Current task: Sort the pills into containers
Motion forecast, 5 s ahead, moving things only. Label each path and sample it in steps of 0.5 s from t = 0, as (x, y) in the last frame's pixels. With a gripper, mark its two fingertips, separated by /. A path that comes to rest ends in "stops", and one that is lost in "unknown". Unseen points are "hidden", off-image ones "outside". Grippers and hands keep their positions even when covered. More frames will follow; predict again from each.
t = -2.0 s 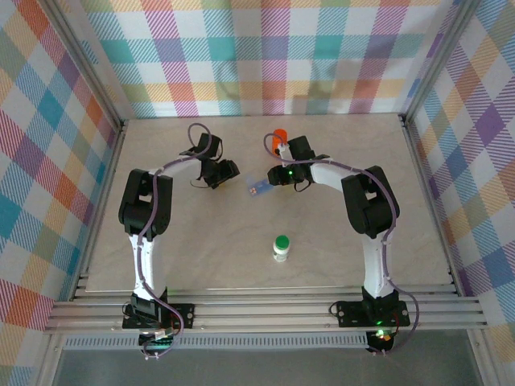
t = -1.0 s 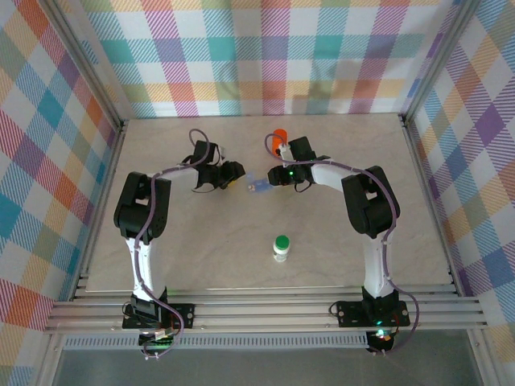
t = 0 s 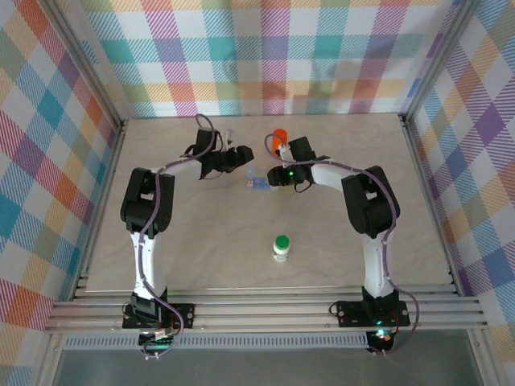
robot's left gripper: (243, 162)/(253, 157) (248, 161)/(256, 155) (249, 164)/(257, 160) (249, 166)/(257, 162) (254, 178)/(261, 174) (245, 182)/(254, 179) (240, 186)/(248, 183) (243, 186)/(250, 185) (245, 189)/(249, 188) (244, 193)/(252, 192) (240, 175)/(254, 177)

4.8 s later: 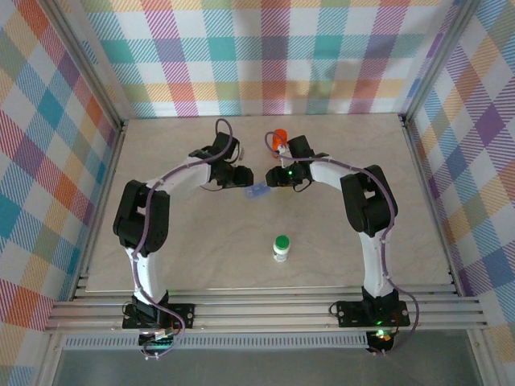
robot's left gripper: (239, 184)/(250, 183) (245, 185)/(255, 196) (255, 181)/(260, 194) (254, 187)/(258, 197) (256, 188)/(258, 195) (255, 186)/(258, 193) (250, 170)/(257, 177) (246, 170)/(253, 176) (205, 124)/(234, 131) (173, 187)/(199, 177) (169, 204)/(192, 193)
robot's right gripper: (267, 183)/(276, 182) (267, 185)/(275, 184) (267, 186)/(275, 185) (267, 186)/(275, 185) (268, 186)/(276, 185) (269, 185)/(277, 184) (269, 185)/(277, 184) (268, 185)/(277, 184) (272, 170)/(284, 169) (279, 194)/(294, 188) (282, 215)/(282, 195)

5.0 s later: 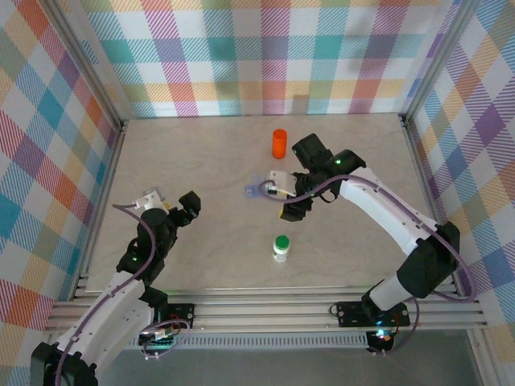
white pill bottle with green cap: (281, 249) (281, 249) (281, 249) (280, 249) (274, 232) (274, 214) (278, 204) (269, 204) (265, 202) (265, 200) (268, 197)
robot's left gripper: (169, 204)/(192, 193) (168, 204)/(191, 193) (168, 205)/(191, 193) (169, 206)/(192, 194) (173, 204)/(196, 193) (199, 195)/(223, 193) (242, 198)/(259, 218) (261, 202)/(270, 224) (270, 204)/(276, 223) (272, 204)/(277, 218) (272, 197)/(277, 212)
robot's right gripper: (281, 214)/(282, 194) (286, 241)/(272, 223) (293, 251)/(277, 236) (286, 252)/(274, 242) (282, 244)/(274, 235) (283, 214)/(282, 203) (283, 202)/(284, 192) (275, 203)/(274, 193) (271, 205)/(270, 195) (272, 206)/(271, 196) (273, 202)/(273, 191)

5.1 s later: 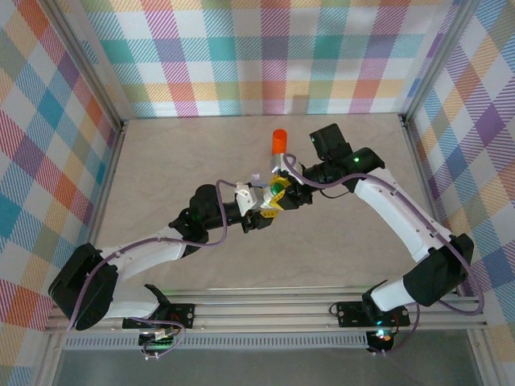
white pill bottle with green cap: (269, 196) (270, 191) (267, 189) (266, 190) (264, 186) (258, 171) (250, 159) (242, 165) (237, 166) (237, 167) (242, 168)
robot's left gripper: (272, 196)/(277, 210) (266, 193)/(275, 214) (262, 187)/(273, 210) (262, 187)/(272, 205) (263, 189)/(270, 202) (250, 170)/(261, 180) (249, 154)/(261, 163) (239, 167)/(251, 175) (230, 167)/(242, 174) (234, 169)/(246, 177) (240, 170)/(251, 178)
robot's right gripper: (272, 201)/(272, 189) (273, 196)/(273, 185) (271, 193)/(271, 183) (270, 193)/(269, 183) (269, 194)/(269, 182) (268, 163)/(278, 146) (255, 132)/(269, 126) (235, 145)/(250, 141) (223, 155)/(235, 151) (222, 152)/(231, 148) (228, 153)/(236, 149)

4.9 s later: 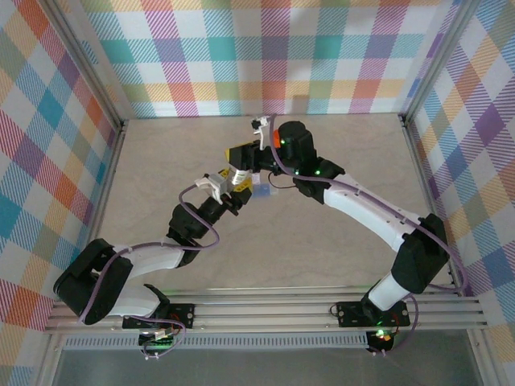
white pill bottle with green cap: (241, 167) (248, 170) (249, 171) (247, 168) (247, 167) (249, 167) (254, 168) (258, 170) (261, 170) stops
robot's left gripper: (237, 170)/(249, 178) (248, 170)/(258, 180) (251, 173)/(262, 182) (243, 171)/(254, 178) (248, 172)/(258, 180) (250, 172)/(259, 181) (253, 174)/(262, 183) (260, 175)/(269, 185) (261, 180)/(270, 189) (259, 174)/(268, 182) (261, 173)/(269, 183)
robot's right gripper: (226, 153)/(233, 150) (234, 154)/(243, 148) (237, 158)/(246, 149) (267, 149)/(268, 149) (249, 153)/(267, 146) (236, 155)/(249, 155) (245, 154)/(252, 153) (252, 155)/(261, 151) (273, 152)/(273, 151) (273, 146)/(293, 146) (259, 146)/(272, 151)

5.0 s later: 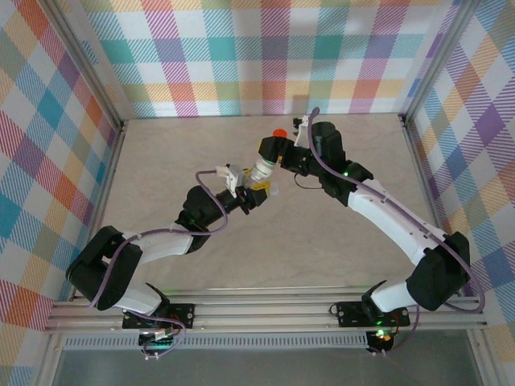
white pill bottle with green cap: (263, 166) (266, 166) (267, 170) (269, 167) (272, 165) (274, 166) (275, 168) (277, 169) (279, 168) (276, 175) (275, 181)
robot's left gripper: (261, 174)/(269, 183) (264, 173)/(272, 182) (267, 180)/(275, 189) (269, 176)/(277, 185) (273, 174)/(281, 183) (274, 177)/(282, 187) (276, 180)/(283, 190) (275, 179)/(282, 189) (279, 179)/(286, 189) (276, 185)/(283, 195) (274, 188)/(281, 198)
robot's right gripper: (259, 145)/(272, 151) (260, 148)/(265, 151) (265, 145)/(269, 146) (259, 150)/(268, 150) (257, 152)/(268, 152) (259, 157)/(271, 157) (299, 141)/(316, 145) (292, 156)/(306, 162) (276, 153)/(291, 156) (271, 164)/(290, 161) (272, 167)/(292, 163)

